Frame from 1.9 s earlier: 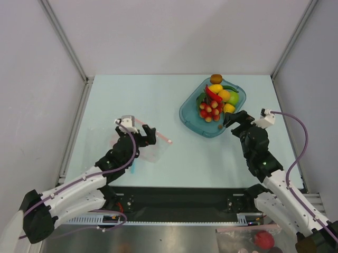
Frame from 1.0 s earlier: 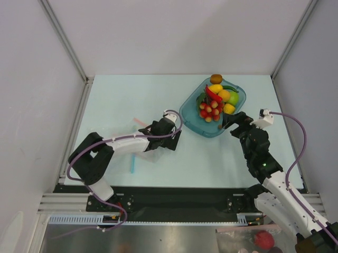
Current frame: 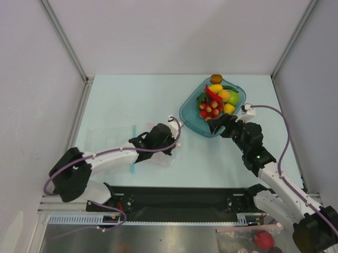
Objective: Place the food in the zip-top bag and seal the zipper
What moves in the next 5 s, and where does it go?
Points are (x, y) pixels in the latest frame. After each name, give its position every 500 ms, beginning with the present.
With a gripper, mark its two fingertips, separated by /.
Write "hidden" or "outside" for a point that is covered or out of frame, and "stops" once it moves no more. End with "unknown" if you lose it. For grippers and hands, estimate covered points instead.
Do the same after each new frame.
clear dotted bag with pink zipper: (160, 145) (163, 141) (165, 138) (165, 135) (165, 133) (164, 134) (163, 138) (161, 140) (158, 141) stops
robot's left gripper: (175, 145)/(175, 145) (181, 143)/(181, 143) (185, 149)/(185, 149) (185, 148)/(188, 152) (157, 127)/(173, 133) (146, 128)/(161, 130) (146, 130)/(160, 130) (147, 131)/(161, 130) (148, 131)/(160, 130) (149, 130)/(156, 130) (153, 131)/(153, 131)
robot's right gripper: (208, 120)/(223, 121) (191, 130)/(200, 129) (181, 135)/(187, 134) (180, 137)/(180, 137) (179, 135)/(179, 135) (179, 137)/(179, 137) (178, 139)/(178, 139) (176, 142)/(176, 142) (173, 145)/(173, 145) stops

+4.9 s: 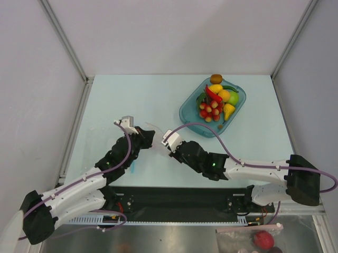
clear dotted bag with pink zipper: (157, 141) (158, 147) (158, 150) (158, 150) (158, 150) (161, 150) (162, 149) (162, 149) (164, 145) (162, 146) (161, 146)
robot's left gripper: (153, 131)/(153, 131) (157, 132)/(157, 132) (162, 133)/(162, 133) (163, 133)/(163, 133) (168, 136)/(168, 136) (168, 134)/(168, 134) (166, 134)/(166, 134) (164, 134)/(164, 134) (168, 136)/(174, 137) (168, 133)/(177, 136) (168, 133)/(176, 136)
robot's right gripper: (172, 146)/(172, 146) (168, 150)/(173, 144) (168, 147)/(176, 137) (169, 147)/(176, 139) (168, 148)/(175, 140) (173, 141)/(177, 138) (171, 143)/(180, 135) (175, 140)/(175, 140) (178, 135)/(178, 135) (176, 136)/(176, 136) (175, 137)/(175, 137)

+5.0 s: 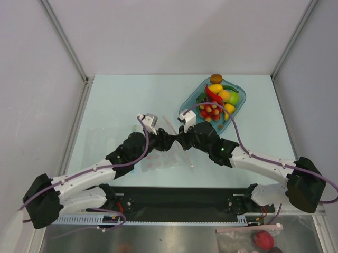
clear dotted bag with pink zipper: (161, 146) (161, 147) (161, 148) (159, 146) (158, 144) (157, 142) (162, 140) (164, 138) (159, 133) (157, 134) (154, 133)
clear bag with blue zipper: (110, 150) (110, 150) (110, 150) (108, 150) (107, 150) (105, 150) stops
robot's left gripper: (168, 133)/(176, 136) (170, 135)/(172, 136) (170, 137)/(175, 138) (172, 138)/(177, 139) (174, 137)/(174, 137) (166, 137)/(166, 137) (162, 138)/(165, 139) (164, 140)/(168, 142) (162, 135)/(162, 135) stops
robot's right gripper: (175, 137)/(175, 137) (175, 138)/(175, 138) (176, 138)/(176, 138) (179, 135)/(179, 135) (182, 133)/(182, 133) (184, 135)/(184, 135) (189, 129)/(189, 129) (196, 129)/(196, 129) (189, 131)/(192, 131) (182, 131)/(194, 128) (195, 122)/(208, 121)

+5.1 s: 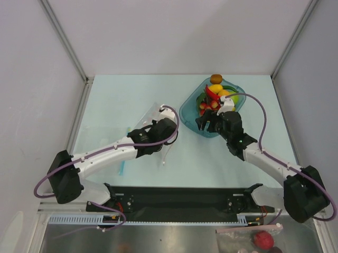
red lychee bunch with leaves: (210, 109) (210, 109) (209, 109) (208, 111) (209, 113) (203, 124) (195, 136) (188, 143) (184, 148) (181, 150) (180, 151)
red chili pepper: (212, 94) (212, 94) hidden hidden (198, 122) hidden hidden hidden hidden hidden hidden
small orange fruit: (224, 95) hidden hidden hidden hidden hidden (203, 116) (204, 116) (206, 115) (206, 115) hidden
robot's left gripper: (162, 133)/(162, 133) (163, 133)/(163, 133) (164, 134)/(164, 134) (165, 135)/(165, 135) (167, 137)/(167, 137) (167, 137)/(167, 137) (169, 137)/(169, 137) (171, 137)/(171, 137) (170, 136)/(170, 136) (171, 136)/(171, 136) (166, 137)/(166, 137)
robot's right gripper: (196, 119)/(210, 119) (200, 98)/(210, 98) (201, 101)/(210, 100) (212, 105)/(213, 105) (211, 102)/(212, 102) (204, 112)/(205, 112) (197, 124)/(198, 124) (184, 134)/(184, 134) (177, 134)/(178, 134) (176, 137)/(177, 137) (175, 141)/(176, 141)

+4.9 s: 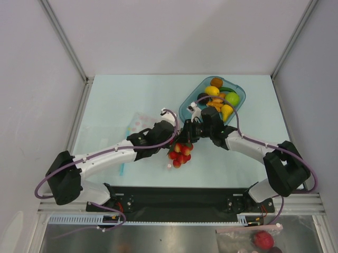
clear dotted bag with pink zipper: (153, 137) (152, 137) (153, 137) (153, 137) (154, 136) (155, 135) (159, 134) (165, 130) (173, 121) (181, 121) (183, 121)
red lychee bunch with leaves: (180, 151) (179, 151) (177, 153) (177, 154) (176, 155) (178, 153) (182, 150) (186, 149) (192, 146) (194, 144) (198, 143)
robot's left gripper: (167, 137)/(167, 137) (167, 137)/(167, 137) (170, 137)/(170, 137) (167, 138)/(167, 138) (166, 137)/(166, 137) (173, 140)/(173, 140) (177, 140)/(177, 140) (182, 144)/(182, 144) (188, 147)/(188, 147) (187, 145)/(187, 145) (190, 146)/(190, 146)
robot's right gripper: (175, 141)/(176, 141) (173, 142)/(173, 141) (172, 143)/(172, 143) (171, 144)/(172, 144) (170, 146)/(170, 145) (174, 143)/(174, 143) (178, 137)/(178, 138) (182, 136)/(183, 136) (190, 131)/(190, 132) (195, 131)/(195, 131) (201, 129)/(202, 130)

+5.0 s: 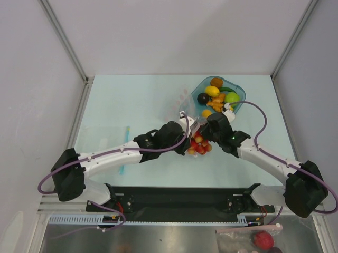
clear dotted bag with pink zipper: (183, 121) (175, 125) (169, 126) (166, 126) (166, 126) (165, 127) (164, 128) stops
red lychee bunch with leaves: (198, 143) (193, 146) (192, 148) (192, 147) (192, 147) (189, 146) (187, 147) (187, 147) (187, 148) (183, 149) (181, 150)
robot's left gripper: (191, 145)/(191, 145) (190, 148)/(190, 148) (188, 148)/(188, 148) (187, 148)/(187, 148) (187, 148)/(187, 148) (187, 147)/(187, 147) (187, 147)/(187, 147) (186, 147)/(186, 147) stops
robot's right gripper: (201, 129)/(202, 130) (199, 130)/(201, 131) (191, 128)/(197, 132) (194, 127)/(206, 131) (196, 142)/(210, 145) (188, 144)/(199, 145) (189, 143)/(190, 143) (190, 140)/(198, 139) (195, 145)/(205, 147) (188, 149)/(197, 150) (187, 149)/(192, 150)

